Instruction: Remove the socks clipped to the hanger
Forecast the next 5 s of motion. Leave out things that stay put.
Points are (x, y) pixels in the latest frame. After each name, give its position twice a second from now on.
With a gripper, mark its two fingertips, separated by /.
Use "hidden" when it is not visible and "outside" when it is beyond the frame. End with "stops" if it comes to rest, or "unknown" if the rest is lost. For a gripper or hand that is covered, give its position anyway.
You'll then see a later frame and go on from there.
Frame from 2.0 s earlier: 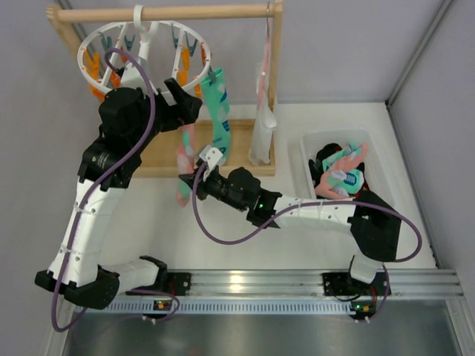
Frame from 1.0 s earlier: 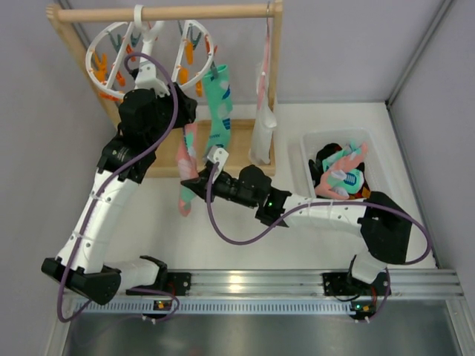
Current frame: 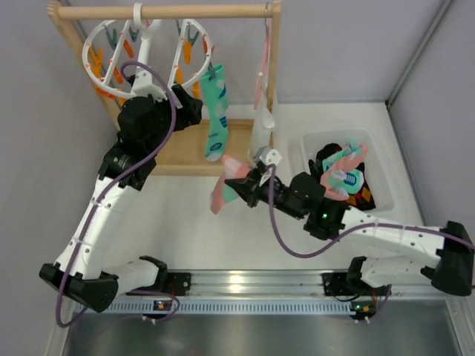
pink patterned sock: (229, 182) (303, 171) (332, 170) (337, 167) (343, 154) stops
green patterned sock: (216, 112) (215, 108) (214, 105) (213, 106) (214, 104) (214, 104) (214, 97) (195, 114) (190, 132) hidden hidden
robot's left gripper: (177, 107)/(201, 101) (163, 143)/(188, 142) (141, 177)/(168, 177) (129, 192)/(156, 189) (128, 195)/(155, 190) (129, 195)/(155, 190) (130, 195)/(157, 190) (134, 162)/(158, 166) (178, 100)/(203, 97) (186, 102)/(220, 102) (156, 105)/(190, 101)
robot's right gripper: (226, 177)/(226, 177) (332, 136)/(333, 136) (320, 169)/(323, 169) (329, 143)/(354, 149) (234, 188)/(250, 166) (194, 139)/(220, 132) (217, 127)/(221, 126) (204, 141)/(205, 141) (184, 174)/(185, 173) (173, 176)/(174, 176) (167, 179)/(167, 179)

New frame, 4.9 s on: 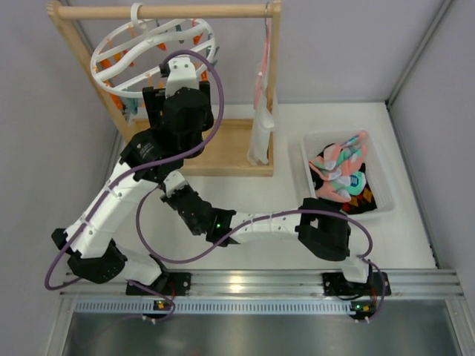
green patterned sock: hidden (163, 145) (158, 147) (149, 151) (148, 155) (168, 184) (232, 183) (306, 160) (345, 168) (348, 172) (349, 167)
white round clip hanger: (153, 56) (151, 56) (150, 57) (151, 57) (149, 56) (142, 51) (149, 56) (152, 57) stops
robot's left gripper: (159, 105)/(194, 101) (160, 104)/(192, 101) (152, 102)/(184, 99) (147, 101)/(176, 98) (148, 102)/(167, 100) (160, 101)/(164, 101) (147, 107)/(181, 102) (140, 153)/(173, 148) (136, 189)/(165, 183) (129, 190)/(158, 182) (139, 183)/(169, 181)
robot's right gripper: (170, 179)/(170, 179) (156, 182)/(156, 182) (149, 184)/(150, 184) (143, 191)/(143, 191) (142, 194)/(143, 194) (157, 204)/(157, 204) (227, 190)/(227, 190) (327, 150)/(327, 150) (339, 153)/(339, 153) (331, 153)/(351, 162) (358, 152)/(392, 154)

